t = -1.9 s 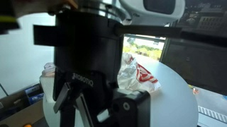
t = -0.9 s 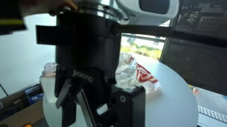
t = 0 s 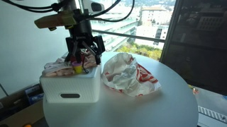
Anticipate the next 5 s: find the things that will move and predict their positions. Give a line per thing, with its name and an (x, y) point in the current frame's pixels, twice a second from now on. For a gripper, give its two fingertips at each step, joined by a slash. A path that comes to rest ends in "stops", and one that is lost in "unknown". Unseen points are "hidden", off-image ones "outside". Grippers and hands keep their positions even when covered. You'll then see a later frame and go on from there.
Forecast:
yellow tub with purple lid: (77, 67) (77, 67) (76, 67) (78, 69) (91, 61) (105, 54) (113, 62) (122, 65) hidden hidden hidden
gripper: (99, 63)/(81, 62) (90, 65)/(75, 63) (86, 67)/(71, 65) (85, 71)/(76, 71) (90, 59)/(81, 58) (112, 57)/(103, 57) (117, 63)/(109, 63) (132, 70)/(124, 70) (132, 69)/(121, 68) (124, 58)/(111, 58) (94, 46)/(79, 45)

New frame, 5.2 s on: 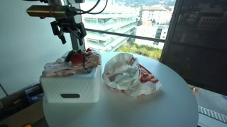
red plush vegetable with green leaves: (76, 58) (76, 58) (76, 58) (78, 58) (80, 58) (78, 52) (81, 37) (93, 38) (102, 47) (107, 53) (112, 60)
wooden block: hidden hidden hidden hidden hidden (88, 49) (93, 34) (106, 39) (115, 51) (118, 58) (121, 66)
pale pink cloth: (71, 65) (71, 65) (71, 65) (73, 65) (76, 64) stops
gripper: (82, 45)/(66, 44) (82, 52)/(66, 54) (83, 55)/(68, 58) (89, 56)/(75, 60) (87, 59)/(80, 61) (85, 54)/(82, 54) (85, 36)/(82, 36) (101, 38)/(98, 38) (110, 52)/(107, 52) (113, 54)/(111, 54) (117, 64)/(114, 64)

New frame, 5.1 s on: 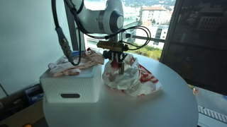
red plush vegetable with green leaves: (113, 61) (121, 68) (122, 71) (120, 73) (118, 75) stops
gripper: (118, 66)/(116, 66) (127, 73)/(124, 72) (128, 75)/(121, 73) (124, 63)/(112, 61) (109, 47)/(95, 45) (88, 42)/(73, 42) (84, 44)/(69, 45) (90, 45)/(76, 45) (97, 53)/(84, 53) (102, 59)/(90, 58) (97, 58)/(92, 57)

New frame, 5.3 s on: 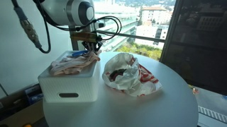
pale pink cloth: (75, 64) (74, 63) (70, 65) (65, 66) (65, 67) (64, 67) (65, 66) (66, 65) (74, 55) (86, 42) (99, 38)
blue sponge: (80, 54) (80, 54) (81, 56) (83, 57) (83, 57) (84, 57) (84, 58) (84, 58) (84, 58) (85, 59) (86, 59)
gripper: (95, 55)/(93, 55) (94, 49)/(91, 49) (83, 52)/(81, 52) (71, 60)/(66, 60) (71, 63)/(57, 62) (75, 68)/(59, 69) (73, 69)/(63, 69) (70, 66)/(66, 66) (77, 51)/(74, 52) (81, 38)/(78, 39) (104, 37)/(102, 38)

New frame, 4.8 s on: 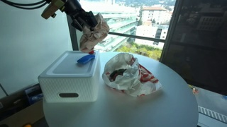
pale pink cloth: (93, 34) (107, 44) (118, 55) (121, 67) (122, 68) stops
blue sponge: (86, 59) (86, 59) (86, 59) (86, 59) (86, 59) (86, 59) (86, 59) (86, 59) (86, 59) (88, 56) (92, 51)
gripper: (94, 34)/(92, 35) (110, 45)/(108, 45) (118, 56)/(116, 56) (121, 68)/(119, 68) (124, 74)/(122, 74) (128, 70)/(119, 69) (120, 49)/(110, 50) (91, 49)/(81, 47) (91, 57)/(80, 56) (90, 61)/(80, 60) (89, 58)/(84, 57)

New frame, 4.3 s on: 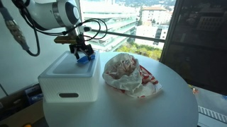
blue sponge: (86, 59) (90, 54) (94, 48) (112, 56) (121, 63) (125, 69) stops
gripper: (90, 60)/(79, 59) (89, 61)/(82, 60) (93, 50)/(91, 50) (111, 57)/(110, 57) (119, 66)/(118, 66) (124, 74)/(122, 73) (123, 63)/(115, 61) (108, 43)/(98, 42) (97, 46)/(87, 45) (98, 50)/(89, 49) (100, 50)/(91, 50)

